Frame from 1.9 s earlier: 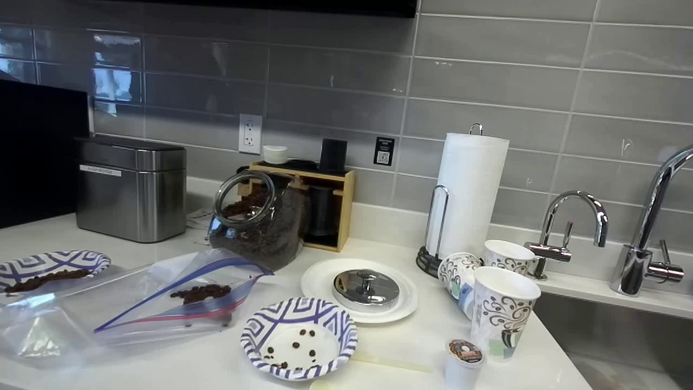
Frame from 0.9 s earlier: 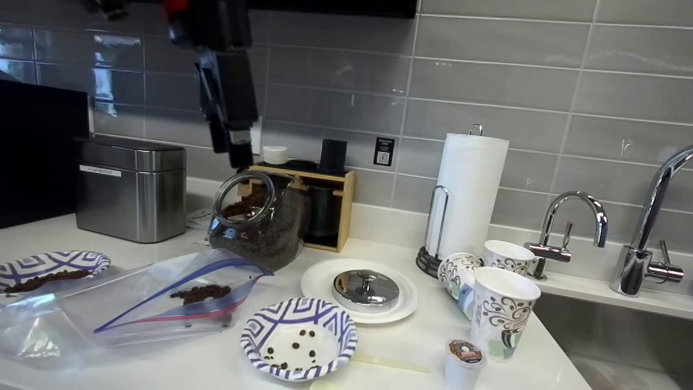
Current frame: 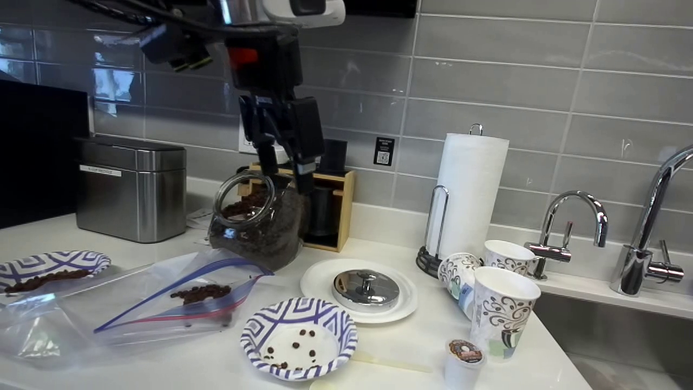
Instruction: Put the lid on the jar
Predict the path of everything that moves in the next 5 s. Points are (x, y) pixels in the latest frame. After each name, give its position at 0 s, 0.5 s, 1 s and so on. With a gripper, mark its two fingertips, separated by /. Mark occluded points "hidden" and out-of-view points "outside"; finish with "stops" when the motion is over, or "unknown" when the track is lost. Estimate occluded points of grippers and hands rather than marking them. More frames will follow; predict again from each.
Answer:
shiny metal lid: (366, 290) (366, 290) (366, 290) (366, 290) (366, 290) (366, 290) (366, 290) (366, 290) (366, 290) (366, 285) (347, 255)
gripper: (307, 193)/(273, 177) (363, 219)/(317, 204) (379, 238)/(333, 223) (385, 257)/(340, 241) (390, 270)/(346, 256) (391, 278)/(348, 264) (388, 281)/(349, 267) (386, 284)/(350, 272) (378, 287)/(358, 280) (379, 282)/(358, 275) (377, 249)/(356, 243)

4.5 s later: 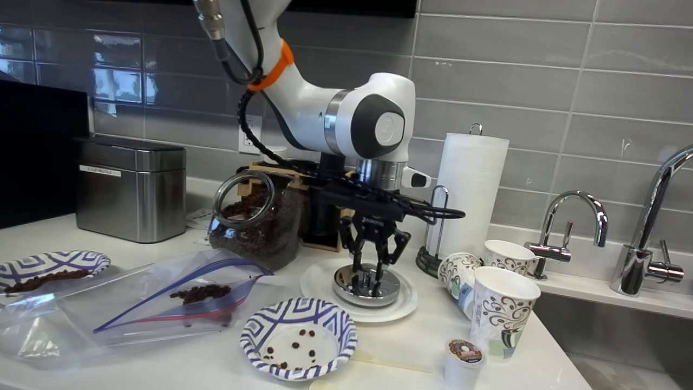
shiny metal lid: (366, 285) (345, 253) (324, 221) (293, 194) (278, 183) (280, 180) (287, 175) (264, 176) (239, 176) (223, 178) (220, 180)
gripper: (379, 280)/(359, 273) (376, 247)/(355, 240) (339, 212)/(319, 206) (299, 186)/(283, 179) (278, 176)/(265, 168) (285, 172)/(270, 166) (298, 168)/(281, 160) (275, 168)/(258, 160) (238, 168)/(221, 161) (231, 171)/(214, 164) (227, 173)/(210, 166)

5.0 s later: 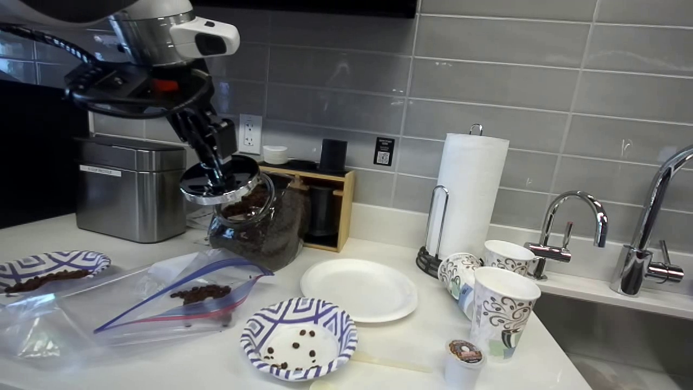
shiny metal lid: (220, 180) (227, 183) (231, 185) (235, 187) (239, 190) (239, 194) (241, 197) stops
gripper: (227, 173)/(210, 166) (233, 177)/(217, 170) (241, 182)/(225, 175) (242, 182)/(226, 175) (246, 184)/(230, 178) (246, 186)/(231, 180) (245, 192)/(230, 185) (244, 195)/(229, 188) (250, 200)/(222, 188) (244, 200)/(214, 185) (246, 196)/(213, 182)

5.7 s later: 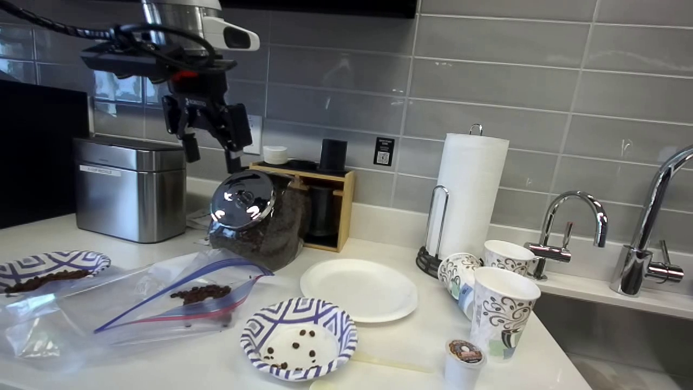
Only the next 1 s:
gripper: (235, 172)/(196, 163) (217, 142)/(174, 136) (211, 124)/(165, 120)

